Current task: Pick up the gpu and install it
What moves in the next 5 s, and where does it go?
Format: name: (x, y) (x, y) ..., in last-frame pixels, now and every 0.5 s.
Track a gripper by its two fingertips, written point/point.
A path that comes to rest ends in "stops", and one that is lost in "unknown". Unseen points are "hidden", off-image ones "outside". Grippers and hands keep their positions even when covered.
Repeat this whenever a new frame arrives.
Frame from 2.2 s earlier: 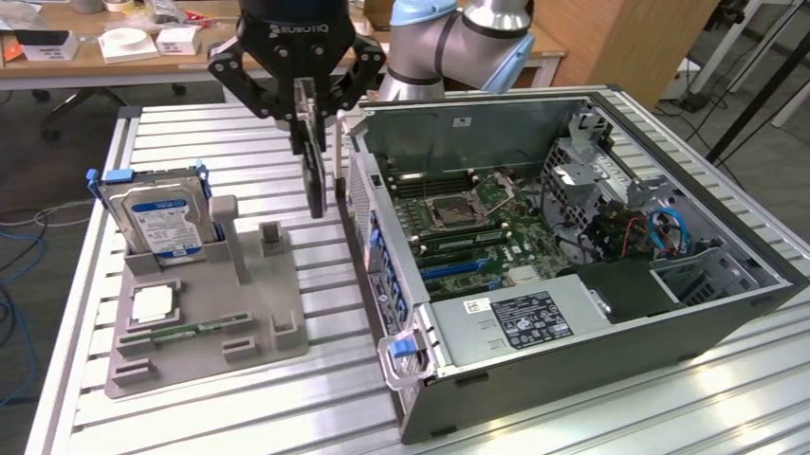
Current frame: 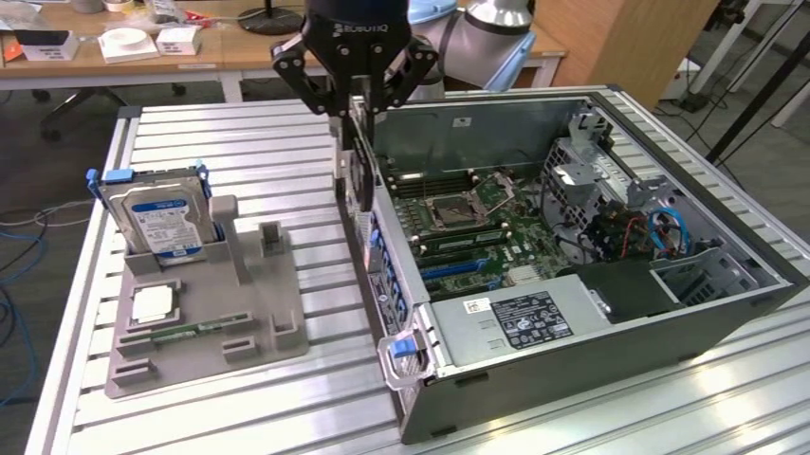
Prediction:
graphics card: (358, 149) (366, 149) (374, 148) (383, 147) (391, 147) (397, 146) (403, 145) (409, 145) (415, 144) (421, 144) (427, 143)
gripper: (363, 146)/(346, 148) (372, 145)/(355, 147) (380, 144)/(363, 146) (387, 144)/(370, 146) (393, 143)/(377, 145) (399, 143)/(383, 144) (406, 142)/(390, 144) (412, 142)/(396, 143) (417, 141)/(401, 143) (423, 141)/(407, 142) (429, 140)/(413, 142)

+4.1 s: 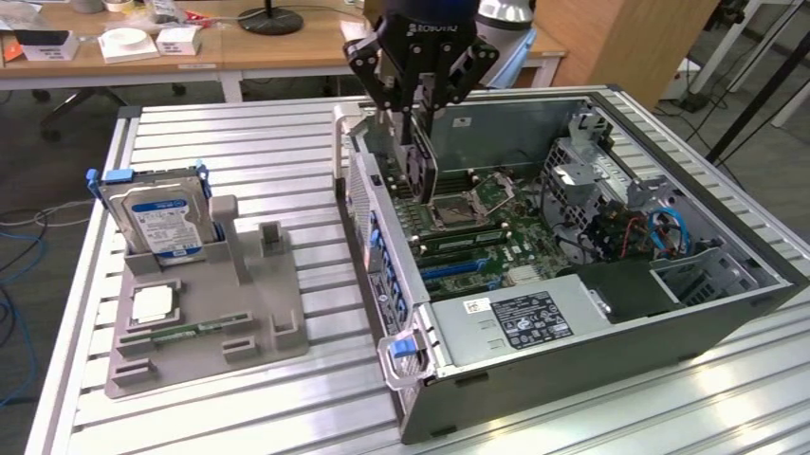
graphics card: (416, 144) (422, 144) (428, 143) (434, 142) (439, 142) (445, 141) (451, 141) (456, 140) (462, 139) (467, 139) (473, 139)
gripper: (418, 141)/(403, 143) (424, 140)/(409, 142) (430, 140)/(414, 142) (435, 139)/(420, 141) (441, 139)/(426, 141) (446, 138)/(431, 140) (451, 138)/(436, 140) (455, 138)/(440, 139) (462, 137)/(447, 139) (468, 136)/(454, 138) (474, 136)/(460, 137)

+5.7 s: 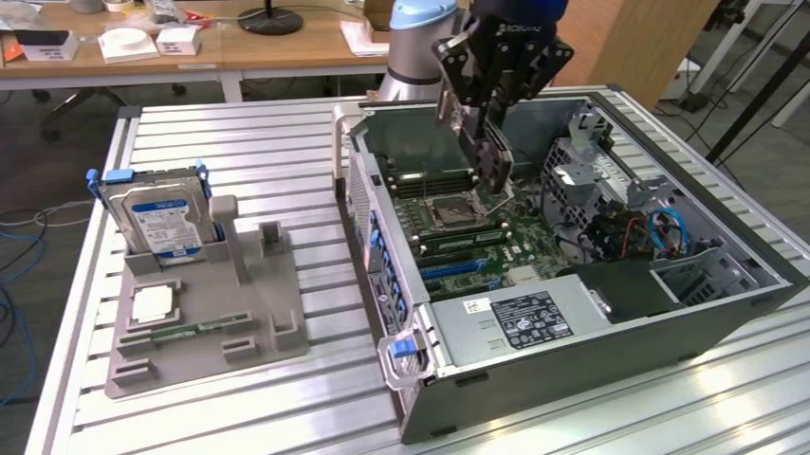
graphics card: (485, 138) (492, 137) (499, 136) (506, 135) (513, 134) (516, 134) (516, 134) (523, 133) (530, 133) (536, 132) (542, 132)
gripper: (487, 135)/(473, 136) (496, 134)/(482, 135) (506, 133)/(492, 134) (516, 132)/(503, 134) (521, 132)/(508, 133) (521, 132)/(508, 133) (521, 132)/(508, 133) (525, 131)/(511, 133) (535, 130)/(522, 132) (547, 129)/(534, 131) (553, 129)/(540, 130)

